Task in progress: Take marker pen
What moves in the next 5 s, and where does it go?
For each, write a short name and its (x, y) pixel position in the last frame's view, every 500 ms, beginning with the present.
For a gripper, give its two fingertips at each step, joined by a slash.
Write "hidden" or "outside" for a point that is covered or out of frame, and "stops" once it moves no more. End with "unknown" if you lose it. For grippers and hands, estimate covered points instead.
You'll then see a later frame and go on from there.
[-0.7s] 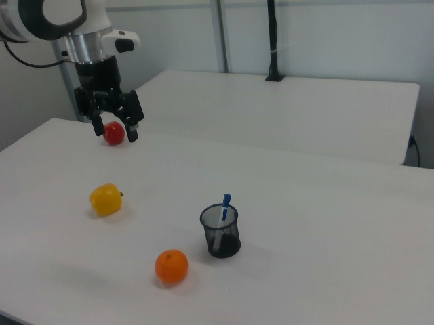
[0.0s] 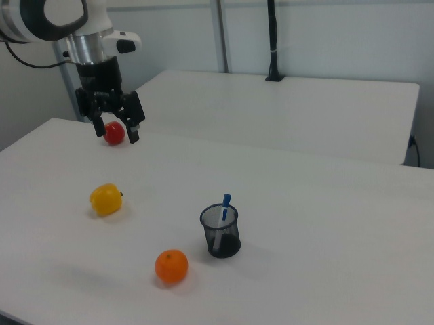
blue and white marker pen: (222, 223) (222, 223) (222, 223) (222, 223) (222, 223) (222, 223) (223, 223) (225, 204) (227, 183) (209, 171) (166, 168)
gripper: (135, 141)/(105, 136) (170, 150)/(139, 144) (209, 167)/(177, 162) (233, 188)/(203, 183) (239, 200)/(218, 196) (237, 205)/(222, 202) (233, 206)/(225, 204) (233, 204)/(227, 203) (236, 176)/(230, 176) (226, 143)/(220, 142) (176, 142)/(171, 140)

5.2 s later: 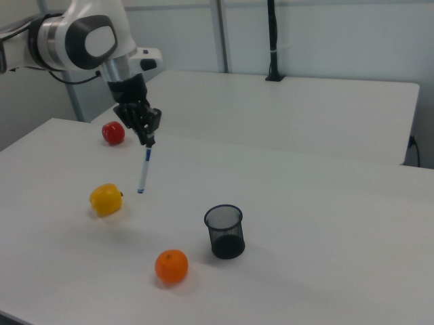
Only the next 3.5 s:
blue and white marker pen: (145, 167) (119, 186) (115, 198) (113, 210) (112, 216) stops
gripper: (152, 145)/(147, 144) (126, 164)/(121, 163) (124, 181)/(119, 180) (131, 180)/(112, 175) (137, 159)/(112, 153) (144, 139)/(115, 135) stops

